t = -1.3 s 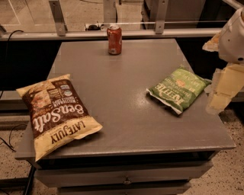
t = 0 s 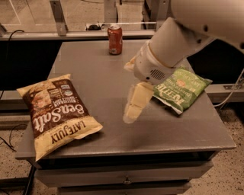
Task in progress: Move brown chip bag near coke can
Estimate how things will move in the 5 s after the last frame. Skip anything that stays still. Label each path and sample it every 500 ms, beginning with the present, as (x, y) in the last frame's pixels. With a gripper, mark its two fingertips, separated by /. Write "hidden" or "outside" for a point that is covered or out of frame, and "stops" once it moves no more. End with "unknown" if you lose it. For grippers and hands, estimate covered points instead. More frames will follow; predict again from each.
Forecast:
brown chip bag: (56, 113) (56, 113) (56, 113) (56, 113) (53, 113) (59, 109) (76, 96) (79, 95) (96, 86) (127, 75) (148, 66)
robot gripper: (128, 121)/(125, 67) (99, 134)/(101, 79) (70, 147)/(77, 91) (58, 150)/(67, 100) (52, 139)/(58, 113) (63, 116)/(66, 106) (81, 88)/(83, 81) (83, 86)/(86, 79) (102, 76)/(104, 70) (132, 65)/(134, 59) (153, 56)/(155, 51)

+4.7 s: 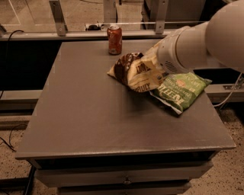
brown chip bag: (137, 71) (153, 63) (162, 54) (158, 49) (149, 45) (140, 44) (134, 44) (131, 44) stops
robot gripper: (142, 61)/(144, 56) (158, 53)/(160, 48) (166, 46)/(168, 42) (159, 42)/(161, 37) (148, 39)/(150, 35) (140, 38)/(142, 34) (133, 38)/(135, 34) (129, 40)/(131, 36) (128, 43)/(131, 38) (123, 53)/(140, 28) (125, 62)/(152, 21)

